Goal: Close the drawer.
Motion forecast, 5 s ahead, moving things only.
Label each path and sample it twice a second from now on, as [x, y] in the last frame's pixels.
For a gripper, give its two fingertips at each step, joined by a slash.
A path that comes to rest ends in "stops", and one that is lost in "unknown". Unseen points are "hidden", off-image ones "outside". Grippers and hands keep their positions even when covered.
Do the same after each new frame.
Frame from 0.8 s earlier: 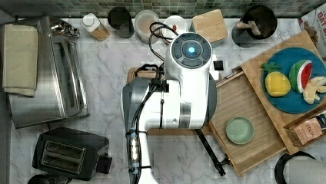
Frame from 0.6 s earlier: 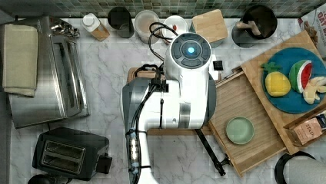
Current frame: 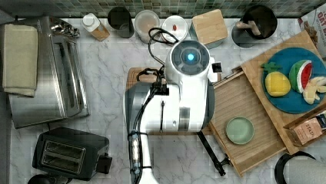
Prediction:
wooden drawer with black handle: [239, 123] [239, 123] [239, 123] [239, 123] [239, 123] [239, 123] [239, 123] [239, 123] [240, 123] [245, 120] [251, 116]
small green bowl: [240, 131] [240, 131] [240, 131] [240, 131] [240, 131] [240, 131] [240, 131] [240, 131] [241, 130] [245, 128] [253, 123]
gripper: [178, 86]/[174, 84] [174, 100]/[170, 98] [165, 110]/[161, 111] [164, 122]/[160, 124] [171, 125]/[167, 127] [184, 145]/[180, 147] [200, 149]/[197, 151] [198, 145]/[194, 147] [197, 142]/[194, 144] [202, 146]/[199, 149] [210, 141]/[207, 144]

